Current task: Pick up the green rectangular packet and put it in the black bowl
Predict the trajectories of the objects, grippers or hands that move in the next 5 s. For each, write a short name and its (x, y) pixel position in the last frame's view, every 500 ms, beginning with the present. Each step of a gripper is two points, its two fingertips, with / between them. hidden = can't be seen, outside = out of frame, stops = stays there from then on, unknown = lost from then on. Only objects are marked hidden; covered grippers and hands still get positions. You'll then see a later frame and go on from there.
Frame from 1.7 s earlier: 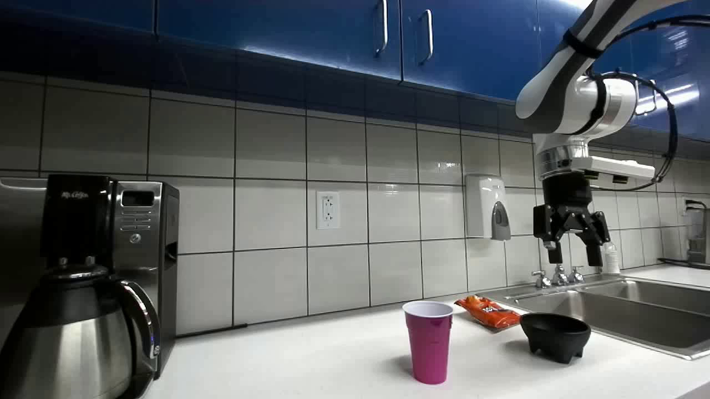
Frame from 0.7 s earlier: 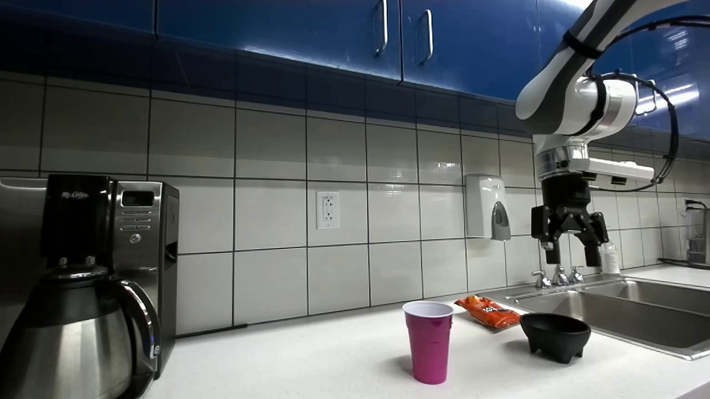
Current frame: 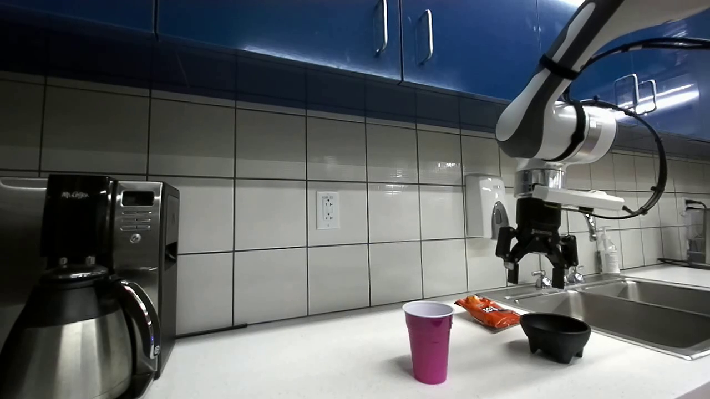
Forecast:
gripper: (556, 288)/(516, 284) (531, 297)/(489, 293) (508, 303)/(466, 298) (492, 308)/(451, 302) (478, 311)/(438, 306) (472, 317)/(434, 312) (463, 320)/(426, 314) (457, 322)/(421, 316) (457, 326)/(422, 320) (448, 330)/(428, 327) (442, 329)/(434, 327)

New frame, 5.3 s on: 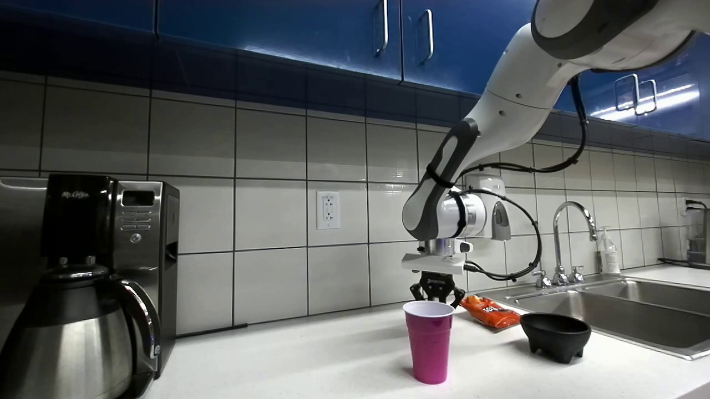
small dark green packet: hidden hidden (438, 302) (452, 299) (471, 296) (489, 294) (512, 297) (534, 305) (551, 314) (556, 318) (557, 324)
gripper: (441, 327)/(434, 326) (437, 310)/(430, 309) (443, 301)/(436, 299) (461, 297)/(454, 295) (480, 293)/(473, 291) (498, 290)/(490, 288) (520, 292)/(512, 290) (547, 301)/(538, 298) (562, 310)/(552, 307) (565, 314)/(555, 311) (578, 317)/(546, 307)

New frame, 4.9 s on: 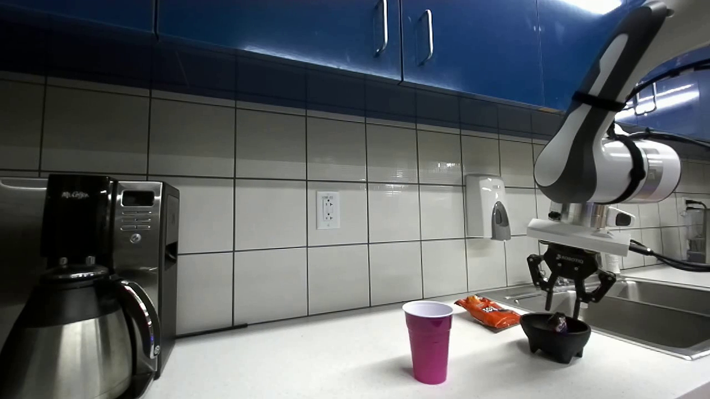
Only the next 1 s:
gripper: (573, 316)/(549, 309) (588, 314)/(536, 299) (567, 293)/(517, 279)

